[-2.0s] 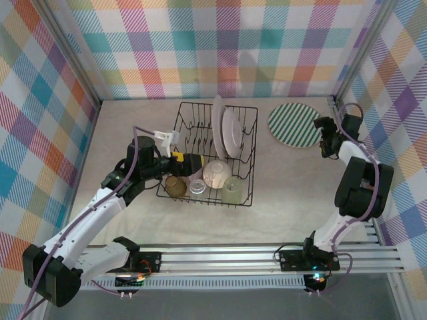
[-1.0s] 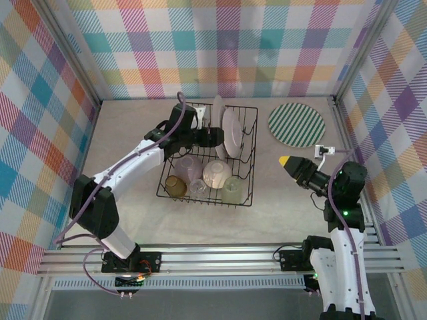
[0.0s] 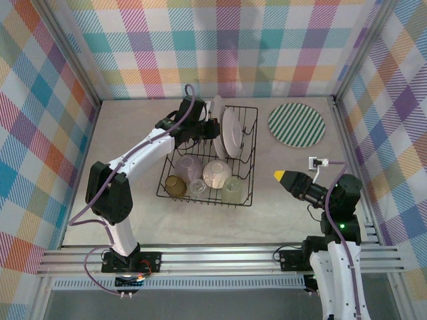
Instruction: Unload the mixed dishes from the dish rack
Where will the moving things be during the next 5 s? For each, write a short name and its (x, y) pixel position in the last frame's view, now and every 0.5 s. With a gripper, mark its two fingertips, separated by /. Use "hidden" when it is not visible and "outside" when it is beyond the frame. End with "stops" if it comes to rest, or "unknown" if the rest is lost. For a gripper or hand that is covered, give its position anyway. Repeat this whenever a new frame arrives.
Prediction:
multicolored patterned plate: (219, 127) (219, 127) (216, 123) (220, 129) (224, 135) (228, 141) (234, 141) (234, 141) (233, 142) (233, 145) (234, 148)
robot's left gripper: (219, 130)/(219, 130) (218, 130)/(218, 130) (213, 125)/(213, 125) (196, 114)/(196, 115) (208, 145)/(208, 145) (216, 162)/(217, 163) (223, 164)/(223, 165) (222, 164)/(222, 164) (222, 165)/(222, 165) stops
robot's right gripper: (275, 173)/(279, 177) (275, 174)/(279, 178) (275, 174)/(279, 178) (276, 173)/(279, 178) (278, 164)/(283, 171) (276, 156)/(281, 163) (256, 156)/(265, 164) (258, 154)/(263, 159) (259, 151)/(264, 156) (257, 153)/(260, 157) (258, 153)/(258, 154)

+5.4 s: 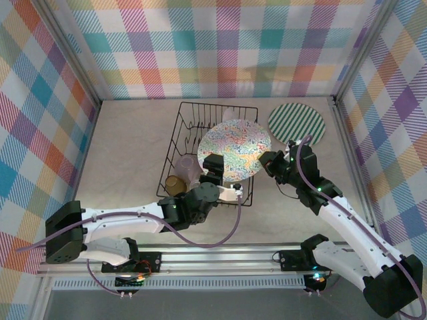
multicolored patterned plate: (234, 150) (247, 132) (288, 104) (305, 115) (300, 125) (298, 127) stops
robot's left gripper: (221, 156)/(220, 176) (204, 143)/(218, 166) (181, 121)/(208, 139) (178, 150)/(197, 155) (182, 151)/(199, 156) (182, 151)/(199, 155) (182, 151)/(199, 155) (182, 151)/(198, 155) (182, 151)/(198, 155) (182, 151)/(198, 156) (185, 156)/(202, 156)
robot's right gripper: (260, 156)/(260, 157) (273, 139)/(273, 140) (311, 115)/(311, 115) (321, 127)/(321, 128) (315, 137)/(315, 138) (315, 136)/(315, 138) (313, 133)/(315, 144) (312, 132)/(316, 149) (310, 129)/(314, 147) (308, 127)/(313, 146) (318, 116)/(323, 137)

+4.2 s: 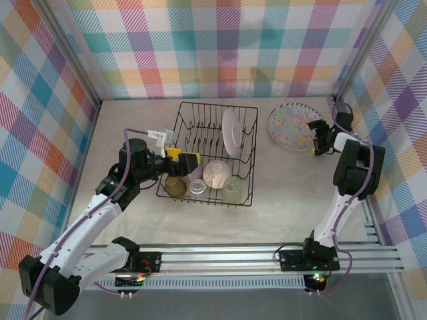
white plate with green emblem: (232, 133) (232, 133) (232, 133) (232, 133) (232, 133) (232, 133) (232, 133) (232, 132) (227, 133) (219, 136) (211, 139)
robot's left gripper: (182, 151)/(198, 155) (182, 154)/(199, 158) (187, 154)/(204, 152) (205, 139)/(220, 137) (219, 134)/(231, 132) (226, 131)/(233, 130) (230, 131)/(231, 130) (231, 130)/(232, 130) (230, 120)/(230, 120) (218, 117)/(219, 118) (211, 156)/(211, 157)
robot's right gripper: (309, 128)/(313, 146) (311, 124)/(316, 144) (317, 119)/(322, 140) (298, 134)/(305, 149) (286, 157)/(290, 169) (282, 161)/(286, 172) (280, 165)/(284, 175) (280, 165)/(283, 176) (280, 165)/(283, 175) (277, 164)/(281, 175) (268, 157)/(274, 168)

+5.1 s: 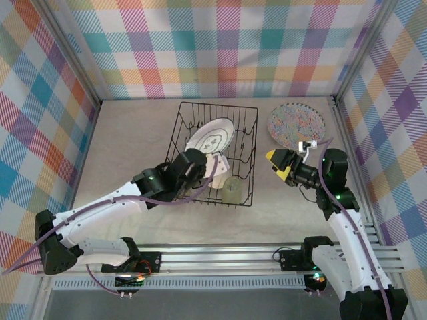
white plate with green emblem: (209, 140) (216, 145) (223, 150) (227, 154) (228, 155) (230, 153) (241, 139) (279, 116) (291, 114) (296, 118) (298, 121)
robot's left gripper: (208, 159)/(209, 160) (215, 170)/(215, 171) (220, 172)/(220, 173) (220, 172)/(220, 173) (221, 174)/(220, 175) (222, 171)/(221, 179) (217, 160)/(220, 183) (192, 129)/(215, 153) (167, 141)/(191, 149) (176, 158)/(196, 164) (178, 156)/(197, 163)
robot's right gripper: (267, 156)/(272, 167) (253, 153)/(260, 163) (245, 153)/(252, 161) (242, 158)/(247, 162) (245, 160)/(247, 162) (247, 162)/(248, 163) (256, 149)/(257, 150) (296, 124)/(296, 125) (309, 131)/(309, 132) stops

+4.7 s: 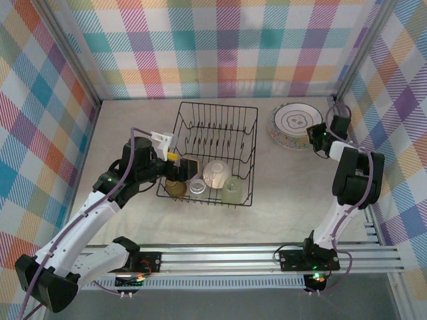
black wire dish rack: (211, 155) (211, 155) (211, 155) (211, 155) (211, 155) (211, 155) (211, 155) (211, 155) (211, 155) (216, 153) (222, 151)
robot's left gripper: (178, 157)/(197, 163) (178, 156)/(197, 163) (178, 157)/(197, 163) (178, 157)/(197, 164) (178, 157)/(197, 164) (178, 157)/(197, 164) (177, 157)/(197, 163) (163, 161)/(185, 159) (155, 177)/(176, 170) (168, 181)/(185, 176) (186, 185)/(203, 182)
robot's right gripper: (309, 130)/(309, 132) (307, 131)/(307, 132) (306, 129)/(307, 134) (305, 124)/(308, 138) (307, 122)/(312, 139) (307, 122)/(312, 140) (297, 111)/(308, 128) (255, 136)/(275, 140) (232, 176)/(253, 172) (229, 185)/(251, 180) (233, 186)/(256, 179)

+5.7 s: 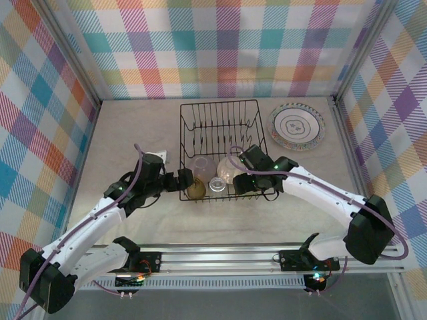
translucent green cup: hidden (246, 183) (248, 168) (245, 151) (242, 148) (240, 148) (240, 146) (237, 144) (226, 135) hidden hidden
robot's left gripper: (168, 178)/(190, 175) (178, 173)/(197, 172) (190, 169)/(204, 169) (211, 165)/(220, 163) (225, 154)/(231, 151) (228, 150)/(230, 146) (230, 150)/(230, 149) (233, 150)/(233, 150) (212, 130)/(212, 130) (170, 125)/(170, 125) (164, 127)/(165, 127)
robot's right gripper: (239, 186)/(257, 180) (240, 183)/(252, 179) (249, 168)/(261, 166) (255, 147)/(262, 151) (252, 146)/(256, 151) (251, 144)/(253, 150) (251, 143)/(252, 149) (251, 140)/(254, 151) (256, 151)/(266, 155) (249, 161)/(260, 162) (245, 170)/(257, 170)

